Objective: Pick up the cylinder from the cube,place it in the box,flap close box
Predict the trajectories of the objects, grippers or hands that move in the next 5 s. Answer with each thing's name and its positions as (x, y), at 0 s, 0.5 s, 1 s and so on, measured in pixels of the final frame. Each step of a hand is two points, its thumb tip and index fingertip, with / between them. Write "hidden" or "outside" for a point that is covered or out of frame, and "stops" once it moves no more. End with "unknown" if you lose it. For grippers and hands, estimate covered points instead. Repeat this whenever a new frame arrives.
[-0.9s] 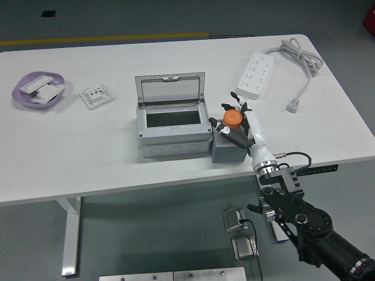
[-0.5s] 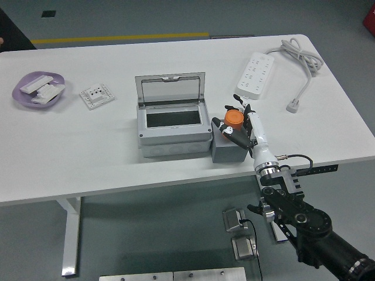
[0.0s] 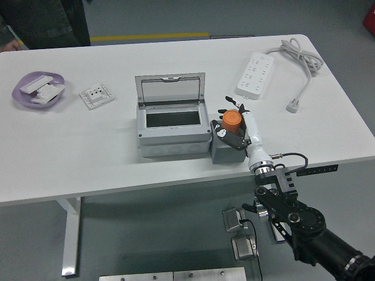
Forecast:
orange cylinder: (231, 125) (229, 125) (201, 107) (188, 103) (192, 101) (195, 100) (187, 106) (168, 119) stops
white and black robot hand: (213, 122)/(226, 97) (215, 113)/(216, 100) (185, 100)/(181, 94) (173, 104)/(167, 98) (176, 101)/(169, 91) (180, 100)/(173, 77) (179, 104)/(180, 64) (171, 106)/(175, 64) (142, 100)/(146, 54) (158, 78)/(173, 39) (165, 88)/(176, 53)
human hand on the left: outside (60, 45)/(56, 49) (96, 28)/(93, 29) (103, 31)/(101, 34) (99, 35)/(98, 39) stops
human hand on the right: (2, 50)/(18, 52) (139, 41)/(144, 48) (167, 78)/(171, 87) (166, 78)/(171, 91) (165, 74)/(171, 93) (165, 73)/(172, 96) (165, 73)/(172, 96) (165, 72)/(172, 96) (165, 71)/(172, 95) (165, 73)/(172, 97) (165, 72)/(171, 87)

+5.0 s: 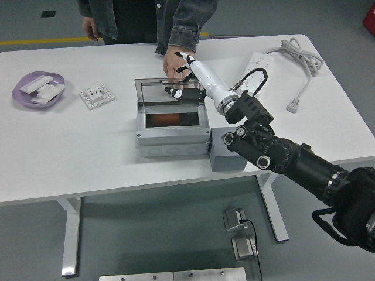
transparent box flap: (170, 91) (170, 96) (171, 105) (172, 115) stops
white and black robot hand: (165, 88)/(176, 53) (159, 99)/(165, 63) (159, 113)/(166, 78) (169, 108)/(177, 74) (223, 75)/(240, 41) (303, 54)/(327, 26) outside outside outside outside outside
human hand on the left: (97, 37)/(96, 41) (98, 36)/(97, 40) (98, 35)/(97, 39) (96, 28)/(94, 31) outside outside outside outside outside outside outside
human hand on the right: (165, 72)/(171, 87) (165, 73)/(171, 89) (166, 75)/(172, 97) (165, 77)/(172, 97) (65, 54)/(64, 64) outside outside outside outside outside outside

